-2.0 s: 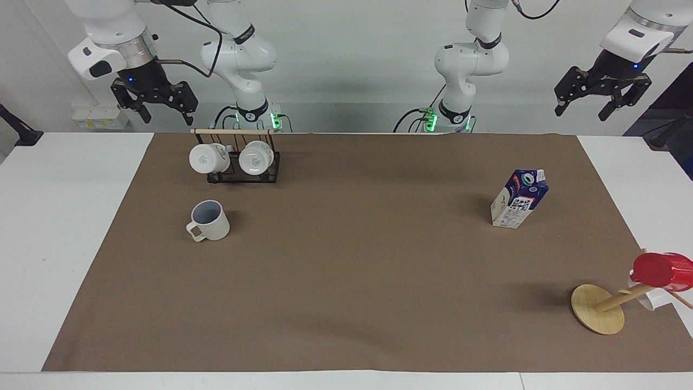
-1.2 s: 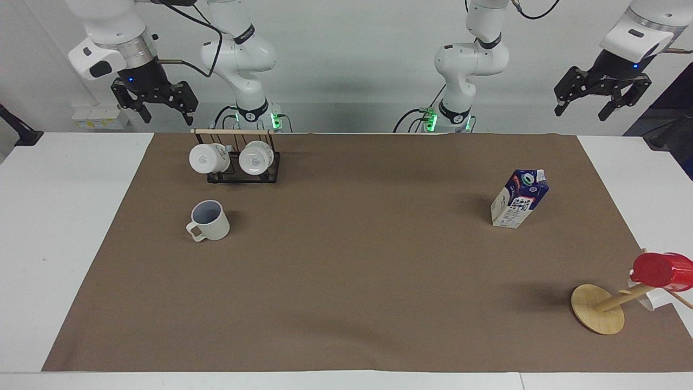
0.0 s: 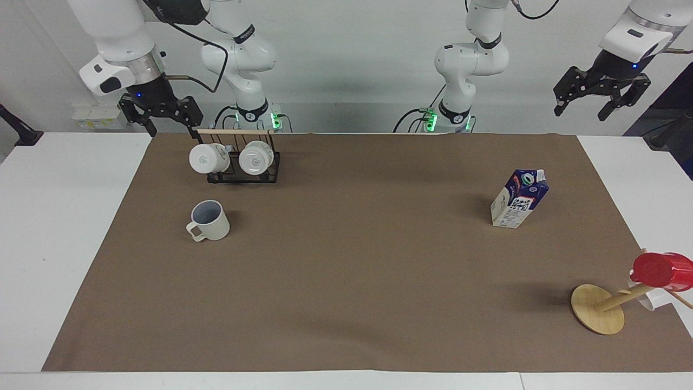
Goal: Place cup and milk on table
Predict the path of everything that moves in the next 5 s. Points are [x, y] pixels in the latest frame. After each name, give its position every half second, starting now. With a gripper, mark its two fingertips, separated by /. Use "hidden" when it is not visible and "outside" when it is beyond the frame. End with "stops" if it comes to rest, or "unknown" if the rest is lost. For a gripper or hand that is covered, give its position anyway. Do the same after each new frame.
white mug with dark interior: [209, 220] [209, 220] [209, 220] [209, 220] [209, 223] [214, 231] [229, 225] [266, 219] [310, 213] [333, 212] [337, 215]
robot's right gripper: [156, 136]/[194, 138] [189, 179]/[224, 179] [203, 215]/[235, 214] [207, 221]/[239, 218] [215, 225]/[233, 223] [223, 225]/[225, 225] [234, 224]/[236, 224] [277, 217]/[278, 218] [326, 213]/[328, 213] [349, 213]/[351, 213] [350, 217]/[351, 217]

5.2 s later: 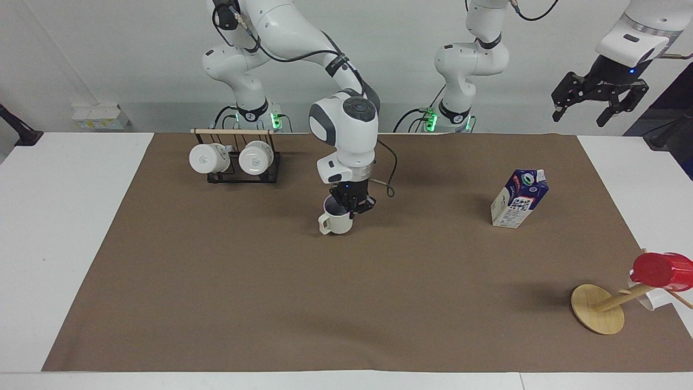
robot's left gripper: [558, 119]/[599, 123] [559, 122]/[601, 126] [560, 123]/[602, 127] [560, 123]/[601, 127] [560, 123]/[601, 127] [560, 123]/[602, 127] [560, 124]/[601, 128] [556, 142]/[597, 145] [545, 172]/[583, 175] [526, 184]/[561, 187] [518, 185]/[550, 188]
robot's right gripper: [350, 217]/[351, 218] [352, 219]/[353, 220] [352, 221]/[355, 222] [343, 215]/[367, 224] [331, 201]/[361, 210] [286, 182]/[319, 189] [217, 175]/[253, 179] [178, 161]/[215, 166] [152, 149]/[189, 153] [142, 123]/[180, 127] [140, 113]/[178, 118]

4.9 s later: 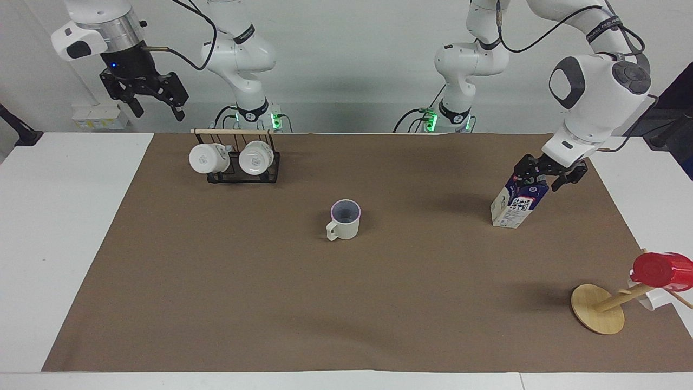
blue and white milk carton: [520, 198] [520, 198] [521, 201] [499, 205] [442, 210] [393, 216] [388, 218] stops
robot's left gripper: [520, 185]/[553, 189] [515, 184]/[545, 188] [521, 186]/[539, 188] [509, 186]/[526, 188] [440, 189]/[456, 191] [384, 199]/[401, 200] [382, 200]/[398, 201] [381, 200]/[397, 201] [374, 197]/[406, 199] [410, 182]/[446, 185] [476, 143]/[514, 146]

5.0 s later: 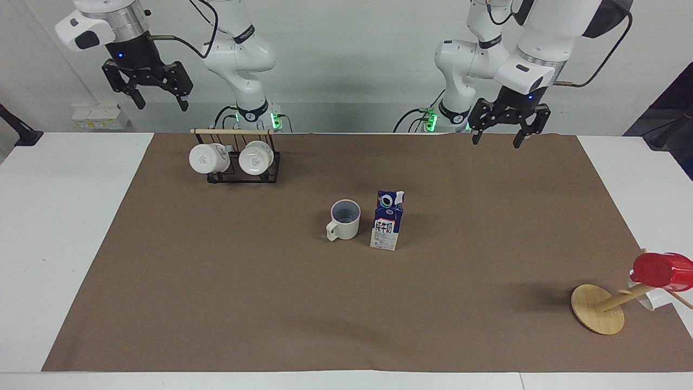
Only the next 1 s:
robot's left gripper: [477, 143]/[515, 146] [528, 136]/[569, 138] [556, 139]/[598, 140]

